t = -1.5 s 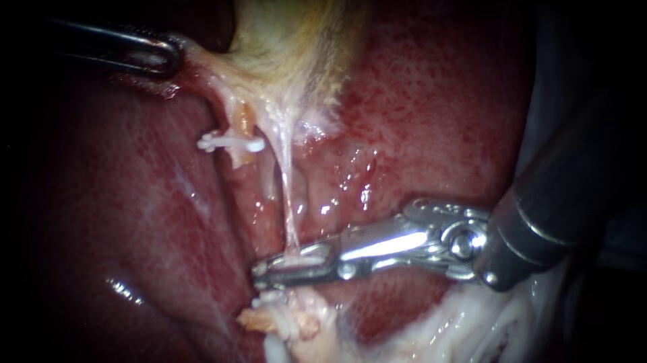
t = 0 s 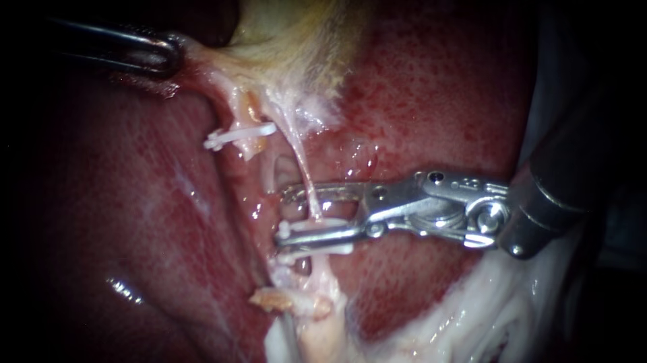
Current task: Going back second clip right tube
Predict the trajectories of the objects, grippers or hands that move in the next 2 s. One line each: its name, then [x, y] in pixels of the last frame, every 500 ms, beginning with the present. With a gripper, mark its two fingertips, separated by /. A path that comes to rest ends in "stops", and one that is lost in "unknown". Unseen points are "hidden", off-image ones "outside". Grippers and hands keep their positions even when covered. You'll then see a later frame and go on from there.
white surgical clip: [311, 228] [302, 242] [298, 238] [297, 236] [304, 238]
left gripper: [179, 48]/[174, 69] [179, 49]/[174, 69] [181, 50]/[176, 71] [181, 51]/[176, 72] [200, 61]/[194, 81]
right gripper: [283, 195]/[277, 242] [280, 216]/[277, 271] [298, 200]/[293, 253] [365, 170]/[364, 234] [399, 167]/[399, 233]

